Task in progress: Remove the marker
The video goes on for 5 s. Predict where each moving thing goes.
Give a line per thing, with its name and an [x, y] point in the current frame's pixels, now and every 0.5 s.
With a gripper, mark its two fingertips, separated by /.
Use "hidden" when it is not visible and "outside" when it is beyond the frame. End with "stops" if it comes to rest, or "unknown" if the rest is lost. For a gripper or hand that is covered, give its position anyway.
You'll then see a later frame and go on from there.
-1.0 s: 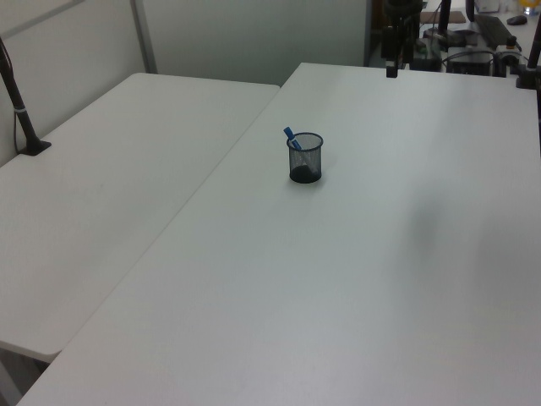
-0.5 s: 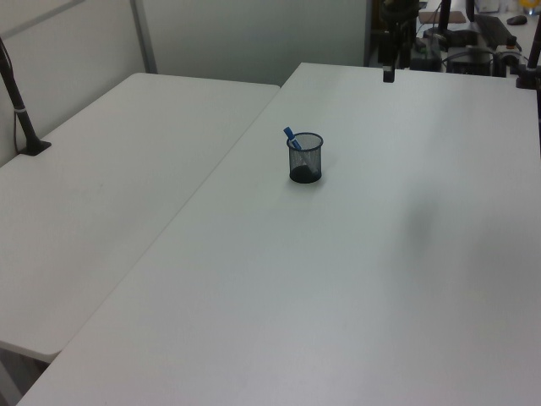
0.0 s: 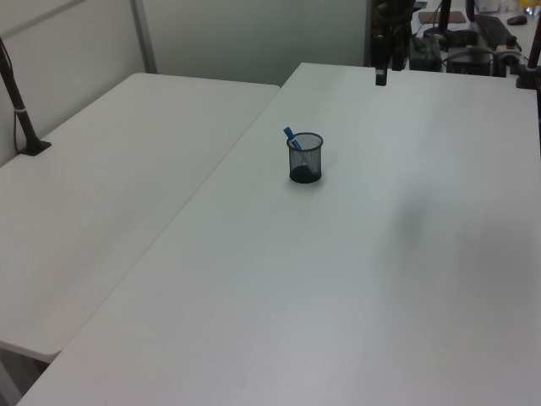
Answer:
blue and white marker: [301, 152] [301, 152] [301, 152] [301, 152] [301, 152] [301, 152] [297, 142] [290, 106] [294, 86] [320, 137] [350, 199]
gripper: [395, 71]/[380, 85] [346, 83]/[330, 96] [305, 93]/[288, 105] [300, 110]/[286, 123] [294, 128]/[286, 137] [287, 131]/[284, 134] [282, 122]/[279, 125] [276, 80]/[273, 83] [279, 46]/[275, 48] [302, 116]/[299, 119] [324, 189]/[321, 193]

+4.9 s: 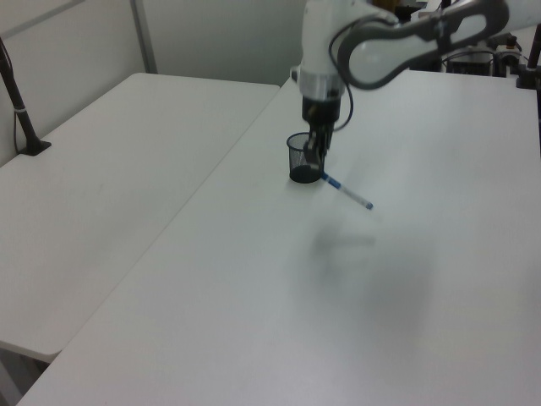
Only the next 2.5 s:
blue and white marker: [346, 190] [360, 220] [365, 227] stops
gripper: [318, 173]/[316, 177] [332, 208]/[330, 212] [337, 220]/[334, 225] [335, 205]/[325, 221] [354, 124]/[341, 140] [396, 73]/[379, 91]

